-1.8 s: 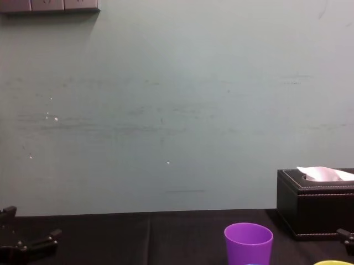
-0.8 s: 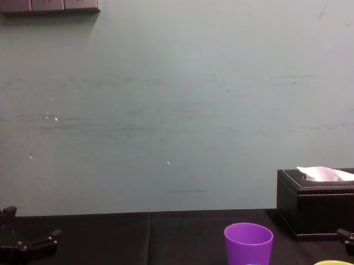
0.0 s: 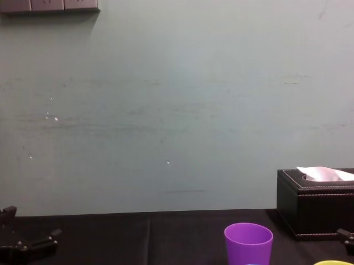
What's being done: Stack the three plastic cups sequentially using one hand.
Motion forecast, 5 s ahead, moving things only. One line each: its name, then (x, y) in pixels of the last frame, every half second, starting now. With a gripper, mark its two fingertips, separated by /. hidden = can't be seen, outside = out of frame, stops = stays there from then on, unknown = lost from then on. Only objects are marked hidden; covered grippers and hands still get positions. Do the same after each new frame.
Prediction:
right gripper: (340, 234)/(353, 217) (340, 234)/(353, 217) (340, 234)/(353, 217) (340, 230)/(353, 214) (342, 225)/(353, 209) (345, 218)/(353, 202) outside outside outside outside outside

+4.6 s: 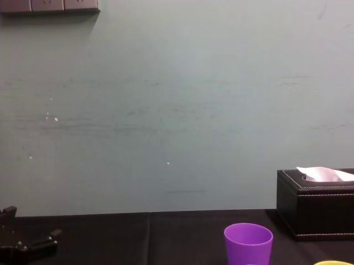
yellow-green plastic cup: (334, 263) (334, 263) (334, 263) (334, 263) (331, 263) (330, 260) (330, 240) (310, 195) (276, 182) (256, 187) (251, 196)
right gripper: outside outside outside outside outside outside (299, 229)/(342, 211) (279, 182)/(321, 167) (248, 170)/(285, 156) (228, 176)/(264, 162) (224, 185)/(259, 171)

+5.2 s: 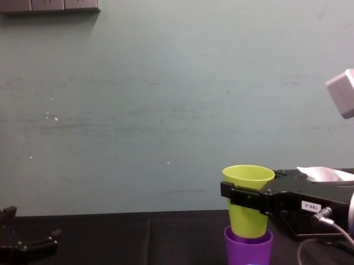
yellow-green plastic cup: (249, 200) (245, 209) (245, 218) (246, 226) (247, 235) (248, 243) stops
right gripper: (223, 189)/(257, 175) (220, 198)/(254, 184) (220, 208)/(254, 193) (221, 217)/(256, 202) (221, 225)/(256, 209) (220, 224)/(255, 207) (237, 219)/(270, 202) (303, 236)/(322, 218) (343, 246)/(353, 229) outside outside

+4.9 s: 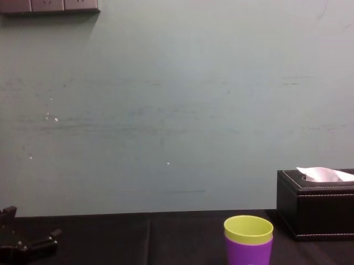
blue plastic cup: (254, 264) (254, 264) (254, 264) (254, 264) (254, 264) (255, 264) (258, 261) (259, 239) (256, 215) (253, 205) (250, 195)
right gripper: outside outside outside outside outside outside outside outside (229, 210)/(267, 193) (228, 199)/(262, 184) (226, 189)/(258, 175)

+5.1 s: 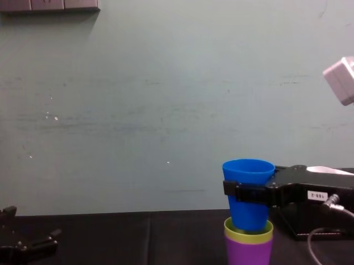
blue plastic cup: (249, 193) (247, 207) (246, 220) (245, 223) (248, 239) stops
right gripper: (226, 187)/(257, 173) (224, 202)/(255, 187) (222, 216)/(253, 200) (222, 219)/(253, 203) (220, 221)/(249, 200) (226, 209)/(257, 189) (250, 218)/(286, 199) (275, 227)/(315, 210) (289, 232)/(333, 216) stops

